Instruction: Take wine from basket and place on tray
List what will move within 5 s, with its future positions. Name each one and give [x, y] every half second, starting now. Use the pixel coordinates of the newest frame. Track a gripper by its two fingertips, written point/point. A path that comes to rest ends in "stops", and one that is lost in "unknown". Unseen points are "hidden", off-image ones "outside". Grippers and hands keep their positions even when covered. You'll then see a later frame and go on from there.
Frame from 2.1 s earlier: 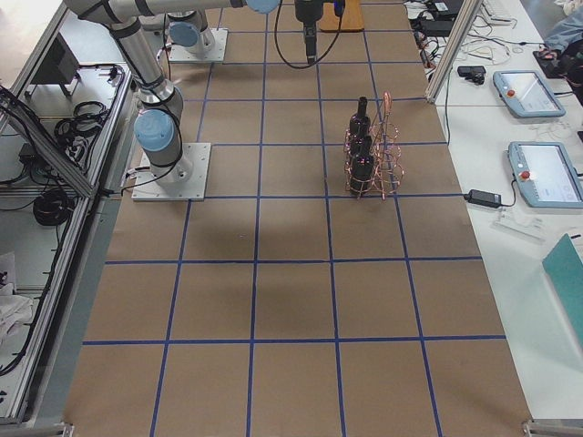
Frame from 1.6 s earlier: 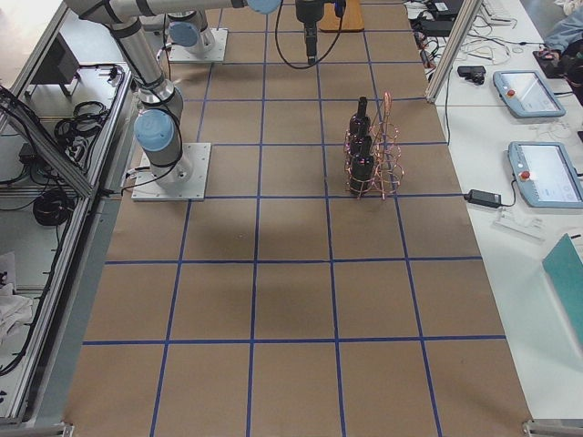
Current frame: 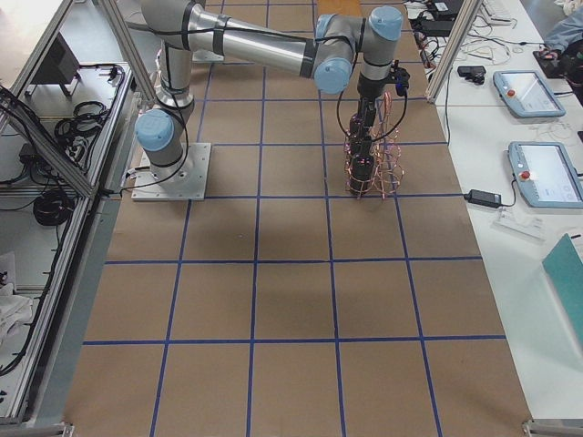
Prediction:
dark wine bottle: [361, 148] [362, 140] [363, 131] [352, 119] [328, 102] [317, 87] [312, 76] stops
robot's right gripper: [362, 110]/[364, 129] [361, 119]/[362, 129] [366, 111]/[367, 118] [356, 77]/[356, 84] [326, 68]/[326, 75] [317, 53]/[315, 58] [310, 43]/[308, 48] [311, 44]/[309, 49] [311, 45]/[309, 50] [312, 37]/[308, 49] [315, 33]/[312, 48]

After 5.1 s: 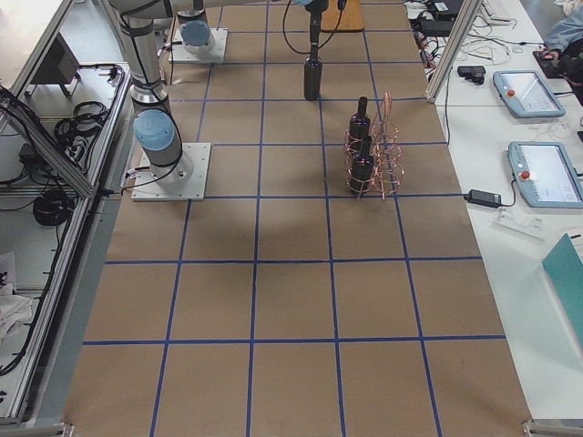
dark wine bottle: [312, 75] [312, 75] [312, 75] [312, 75] [312, 75] [312, 75] [312, 75] [314, 71] [323, 53] hidden hidden
robot's left gripper: outside outside outside/[313, 7] [311, 17]/[311, 30] [316, 35]/[315, 49] [316, 43]/[315, 54] [316, 45]/[316, 53] [317, 46]/[316, 51] [328, 22]/[327, 27] outside outside
robot's right gripper: [317, 34]/[314, 50] [321, 44]/[324, 61] [319, 43]/[321, 62] [318, 41]/[320, 60] [317, 42]/[319, 60] [316, 42]/[319, 59] [312, 48]/[314, 66] [311, 48]/[312, 66] [313, 40]/[315, 58] stops

